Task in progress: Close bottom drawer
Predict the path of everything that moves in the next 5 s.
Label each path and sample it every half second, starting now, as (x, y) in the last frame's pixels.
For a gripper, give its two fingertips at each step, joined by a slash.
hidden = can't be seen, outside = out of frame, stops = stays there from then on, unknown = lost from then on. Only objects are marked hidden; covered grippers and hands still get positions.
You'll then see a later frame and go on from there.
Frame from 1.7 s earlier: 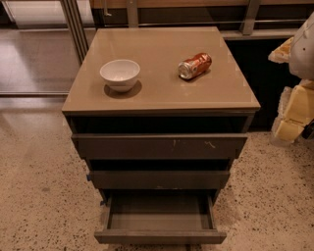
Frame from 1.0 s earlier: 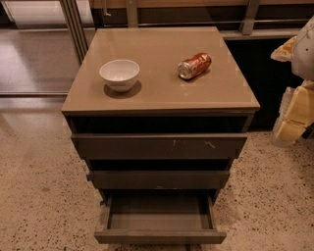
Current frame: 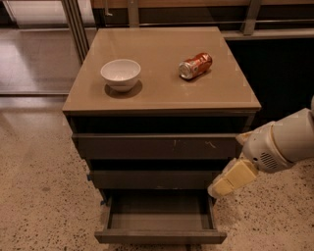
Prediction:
robot gripper: (237, 138)/(211, 192) (218, 154)/(201, 183) (209, 163)/(201, 175) (205, 166)/(205, 170) (202, 177)/(202, 181) (195, 202)/(194, 206) (188, 225)/(187, 228) (190, 227)/(189, 231) (203, 214)/(203, 217) (214, 207)/(213, 210) (215, 212)/(214, 215)

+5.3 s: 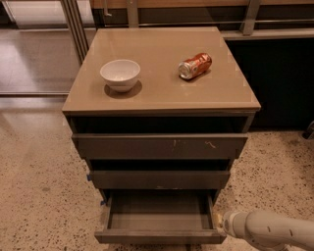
robot gripper: (215, 215)/(214, 219) (206, 221)/(205, 225) (203, 226)/(202, 231) (201, 232)/(201, 236) (198, 237)/(198, 241) (195, 242)/(195, 246) (192, 244)/(192, 249) (193, 238)/(193, 242) (195, 231)/(194, 235) (197, 235)/(196, 239) (197, 237)/(196, 240)

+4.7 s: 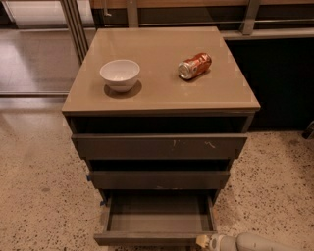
dark gray bottom drawer: (160, 219) (160, 216) (160, 212) (160, 207) (160, 202) (160, 198) (160, 196) stops
robot gripper: (198, 238)/(197, 242) (196, 236)/(195, 240) (194, 230)/(193, 234) (193, 223)/(192, 227) (191, 214)/(190, 218) (186, 208)/(185, 212) (183, 204)/(182, 208) (182, 203)/(181, 206) stops

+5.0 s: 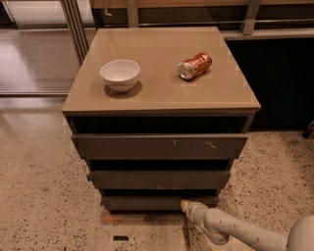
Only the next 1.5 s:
robot gripper: (183, 201)/(182, 204) (189, 214)/(189, 218) (191, 220)/(191, 224) (191, 222)/(191, 227)

